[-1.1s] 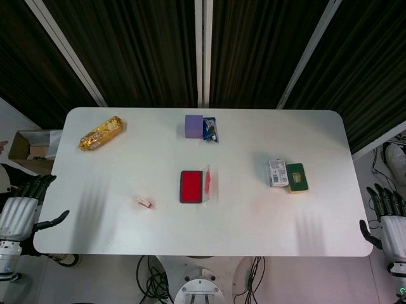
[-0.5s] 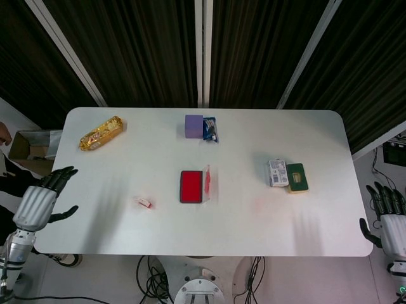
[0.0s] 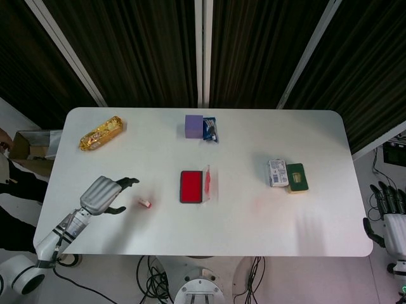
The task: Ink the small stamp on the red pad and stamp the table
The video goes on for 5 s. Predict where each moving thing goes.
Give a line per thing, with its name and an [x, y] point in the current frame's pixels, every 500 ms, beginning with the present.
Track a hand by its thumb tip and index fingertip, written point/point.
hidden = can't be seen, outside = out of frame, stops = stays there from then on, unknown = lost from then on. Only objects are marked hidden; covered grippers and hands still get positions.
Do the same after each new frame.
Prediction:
small clear stamp: [143, 202] [143, 202] [143, 202] [143, 202] [143, 201] [143, 201] [147, 195] [166, 188] [192, 184] stops
left robot hand: [125, 208]/[139, 181] [138, 209]/[149, 191] [143, 209]/[151, 197] [145, 207]/[150, 199] [145, 205]/[148, 199] [146, 204]/[148, 199] [149, 198]/[151, 192] [168, 192]/[170, 185] [194, 188]/[199, 181] stops

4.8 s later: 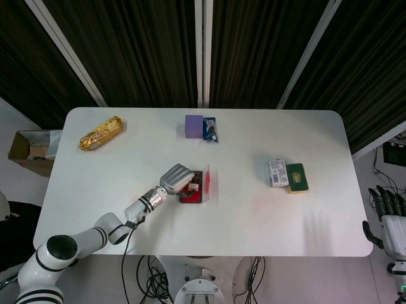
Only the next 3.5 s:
small clear stamp: [193, 187] [190, 182] [150, 192] [139, 198] stops
left robot hand: [195, 191]/[197, 184] [192, 186]/[195, 178] [151, 196]/[154, 187] [141, 202]/[143, 194] [140, 204]/[142, 196] stops
human hand: outside outside [1, 192]/[4, 197] [3, 180]/[7, 187] outside outside outside [10, 194]/[17, 189]

